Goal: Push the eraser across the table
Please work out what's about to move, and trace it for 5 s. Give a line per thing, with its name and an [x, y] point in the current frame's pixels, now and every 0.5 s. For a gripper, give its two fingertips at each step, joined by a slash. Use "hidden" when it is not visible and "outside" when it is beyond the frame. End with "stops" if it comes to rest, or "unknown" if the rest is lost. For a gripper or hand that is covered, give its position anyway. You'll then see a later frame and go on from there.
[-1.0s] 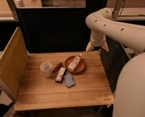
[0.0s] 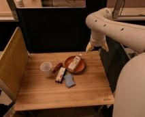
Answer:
robot's right gripper: [89, 53]/[106, 51] [89, 53]/[106, 51] [93, 53]/[101, 52] [96, 53]/[97, 52] [87, 56]/[88, 56] [80, 61]/[81, 60] [80, 61]/[81, 61] [76, 70]/[76, 70] [68, 77]/[69, 77] [65, 76]/[65, 76] [64, 74]/[65, 73]

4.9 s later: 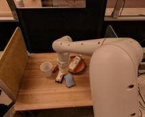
black eraser with white label: [60, 75] [60, 75] [60, 75] [60, 75] [60, 75] [60, 75] [59, 75] [56, 73] [55, 73] [53, 72] [53, 71]
blue sponge: [70, 81] [70, 81] [70, 81] [70, 81] [70, 81] [69, 80] [67, 80] [65, 80] stops
clear plastic cup: [47, 69] [47, 69] [47, 69] [47, 69] [47, 69] [47, 69] [47, 69] [46, 69] [44, 68] [43, 67] [42, 66]
robot's right gripper: [64, 74]/[65, 73] [64, 74]/[65, 74] [63, 75]/[64, 75] [64, 75]/[65, 75] [65, 76]/[65, 76] [65, 78]/[65, 78] [62, 77]/[62, 77] [58, 77]/[58, 76] [56, 77]/[57, 76] [54, 76]/[55, 75] [55, 72]/[56, 71]

